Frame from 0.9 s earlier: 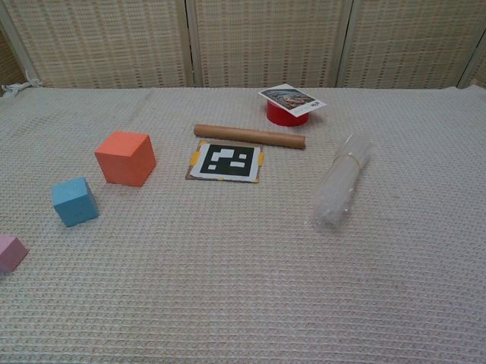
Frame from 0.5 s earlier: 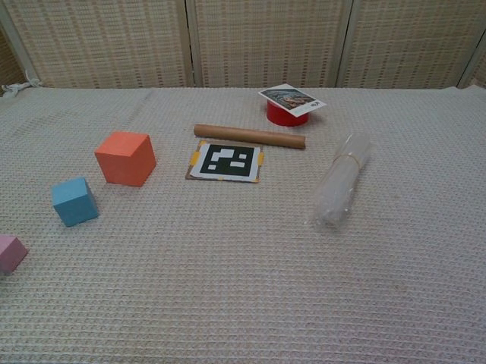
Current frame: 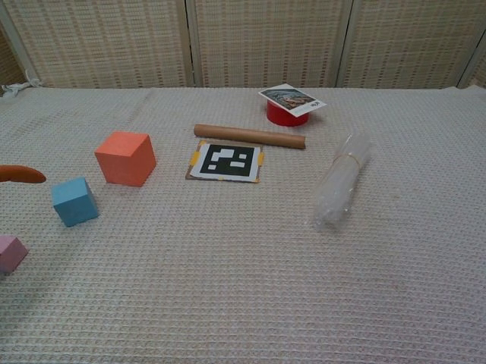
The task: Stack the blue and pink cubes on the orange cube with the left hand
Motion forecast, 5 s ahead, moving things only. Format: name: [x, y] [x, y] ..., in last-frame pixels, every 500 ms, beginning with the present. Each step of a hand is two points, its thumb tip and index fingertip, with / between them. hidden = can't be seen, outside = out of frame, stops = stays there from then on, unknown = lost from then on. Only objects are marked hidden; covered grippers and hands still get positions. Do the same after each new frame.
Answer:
blue cube: [75, 202] [75, 202] [75, 202] [74, 201] [72, 185] [93, 148] [117, 122] [133, 116] [129, 118] [118, 121] [116, 124]
robot hand with orange fingertips: [0, 241]/[46, 180] [52, 223]/[75, 171] [69, 213]/[82, 168] [67, 211]/[75, 176] [63, 195]/[74, 163] [81, 157]/[99, 126] [102, 131]/[125, 101] [119, 124]/[142, 97] [116, 125]/[139, 100] [104, 128]/[128, 103] [102, 132]/[126, 107]

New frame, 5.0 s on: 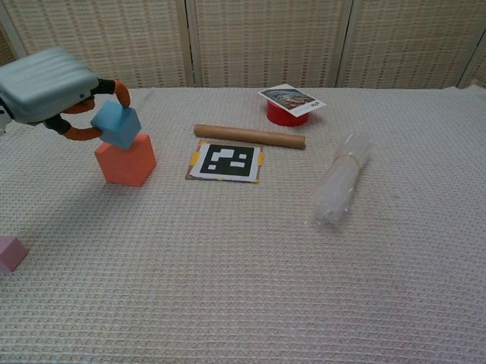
pink cube: [7, 253] [7, 253] [7, 253] [7, 253] [7, 253] [7, 253] [7, 253] [4, 247] [13, 185] [62, 130] [106, 104]
robot hand with orange fingertips: [102, 132]/[126, 107] [103, 133]/[127, 109] [103, 134]/[126, 111] [102, 134]/[128, 108] [95, 138]/[124, 101] [0, 262]/[24, 213] [0, 265]/[21, 221] [0, 253]/[9, 231] [2, 192]/[18, 169] [53, 137]/[69, 116] [100, 108]/[115, 91]

